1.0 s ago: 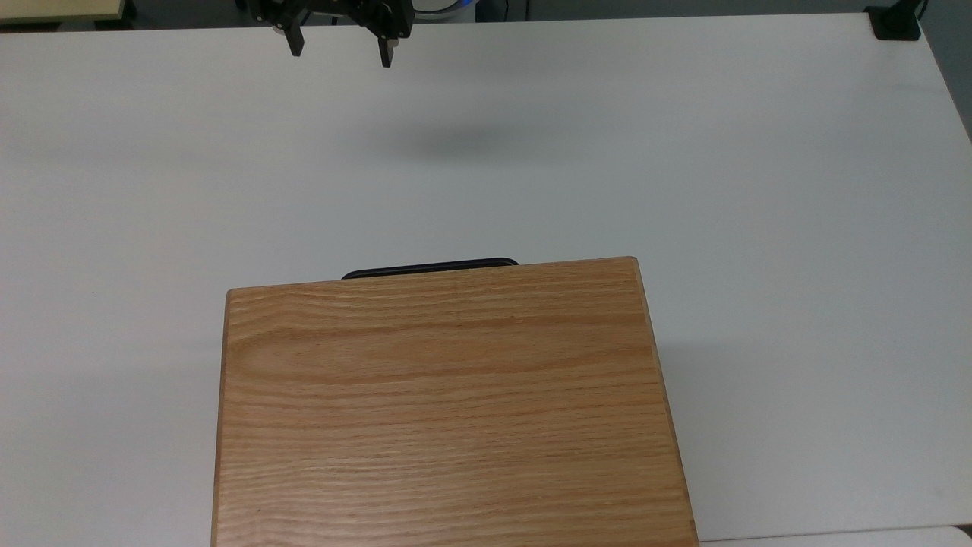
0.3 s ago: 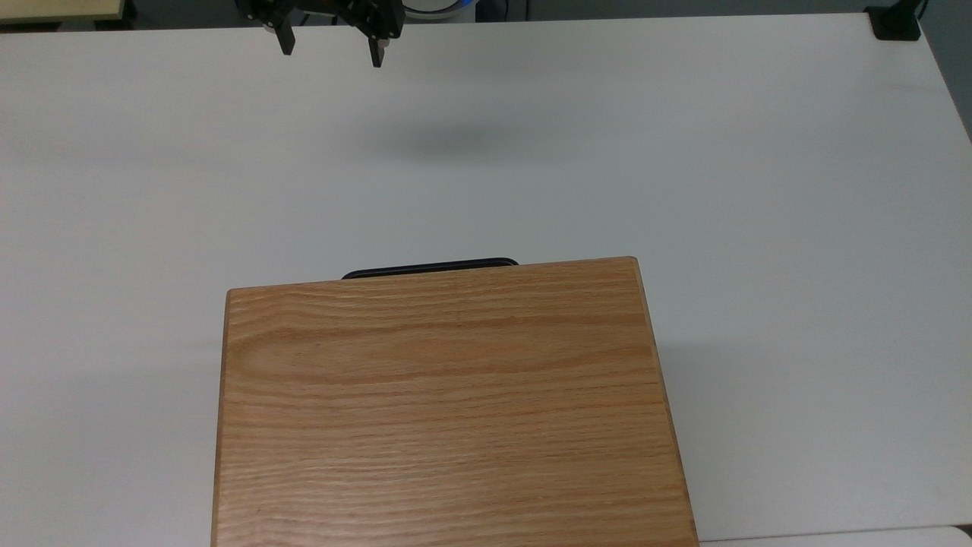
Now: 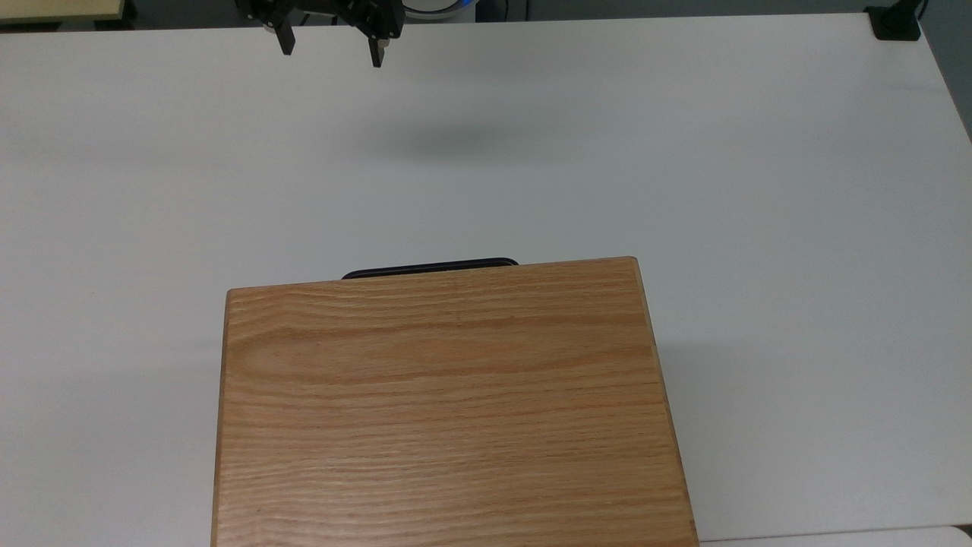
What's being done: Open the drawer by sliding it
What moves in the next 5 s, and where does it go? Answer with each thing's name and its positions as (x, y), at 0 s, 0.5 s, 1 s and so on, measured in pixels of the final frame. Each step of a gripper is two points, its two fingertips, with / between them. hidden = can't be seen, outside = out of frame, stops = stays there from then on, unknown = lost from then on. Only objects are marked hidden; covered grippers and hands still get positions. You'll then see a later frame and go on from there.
wooden drawer with black handle: (450, 410) (450, 410) (450, 410) (450, 410) (450, 410) (450, 410) (449, 404) (441, 339) (431, 244) (430, 225) (430, 216)
gripper: (298, 54)/(378, 64) (301, 54)/(382, 61) (334, 88)/(409, 97) (334, 137)/(348, 180) (371, 237)/(372, 271) (433, 268)/(440, 286) (439, 279)/(443, 287) (433, 219)/(437, 226) (426, 137)/(430, 142) (422, 108)/(426, 114) (417, 56)/(457, 73)

